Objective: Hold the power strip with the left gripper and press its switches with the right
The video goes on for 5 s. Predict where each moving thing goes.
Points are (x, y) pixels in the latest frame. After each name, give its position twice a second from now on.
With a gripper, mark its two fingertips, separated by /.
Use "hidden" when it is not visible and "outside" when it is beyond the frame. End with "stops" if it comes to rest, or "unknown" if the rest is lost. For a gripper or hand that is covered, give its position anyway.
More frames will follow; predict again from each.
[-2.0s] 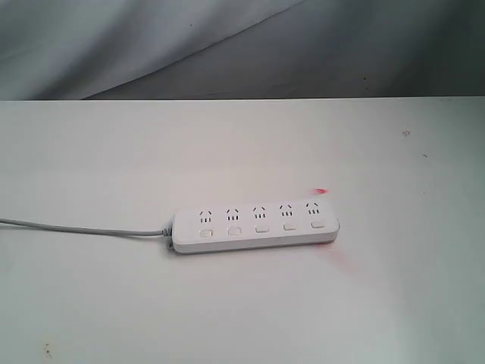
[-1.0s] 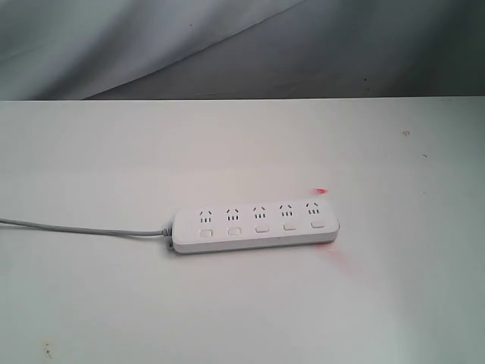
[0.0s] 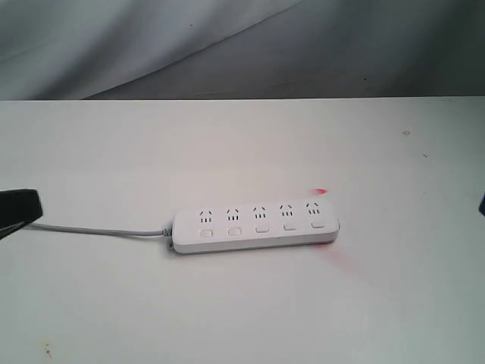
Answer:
robot's left gripper: (56, 219)/(56, 219) (174, 194)/(174, 194) (221, 217)/(221, 217) (222, 235)/(222, 235) stops
robot's right gripper: outside (350, 195)/(350, 195) (328, 191)/(328, 191) (326, 199)/(326, 199) (312, 215)/(312, 215) (317, 219)/(317, 219) (319, 225)/(319, 225) (318, 223)/(318, 223) (314, 230)/(314, 230) (311, 215)/(311, 215) (291, 221)/(291, 221)

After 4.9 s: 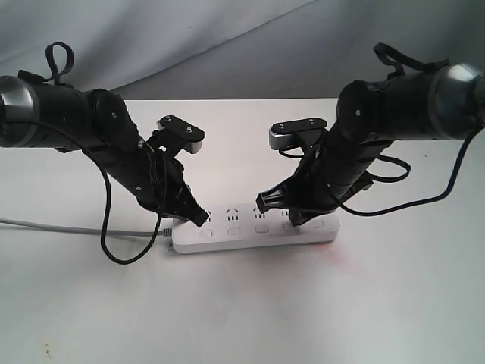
robot's right gripper: (293, 219)/(293, 219) (287, 224)/(287, 224) (282, 225)/(282, 225) (273, 215)/(273, 215) (255, 217)/(255, 217) (281, 223)/(281, 223) (286, 221)/(286, 221) (288, 231)/(288, 231) (269, 213)/(269, 213) (257, 221)/(257, 221) (256, 223)/(256, 223)

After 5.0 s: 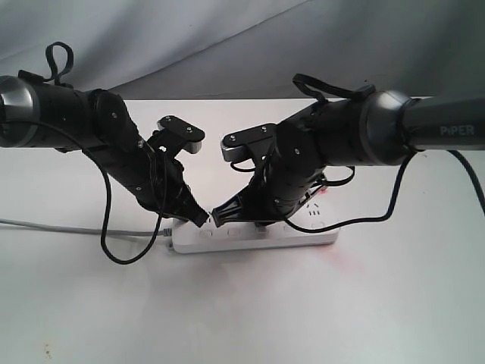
robot's left gripper: (223, 231)/(223, 231) (223, 231)/(223, 231) (223, 231)/(223, 231) (223, 231)/(223, 231) (223, 231)/(223, 231) (223, 231)/(223, 231) (223, 231)/(223, 231) (225, 232)/(225, 232) (211, 174)/(211, 174) (88, 173)/(88, 173) outside
robot's right gripper: (256, 223)/(256, 223) (263, 209)/(263, 209) (261, 228)/(261, 228) (259, 229)/(259, 229) (258, 232)/(258, 232) (260, 234)/(260, 234) (263, 236)/(263, 236) (285, 160)/(285, 160) (364, 207)/(364, 207) (483, 258)/(483, 258) outside

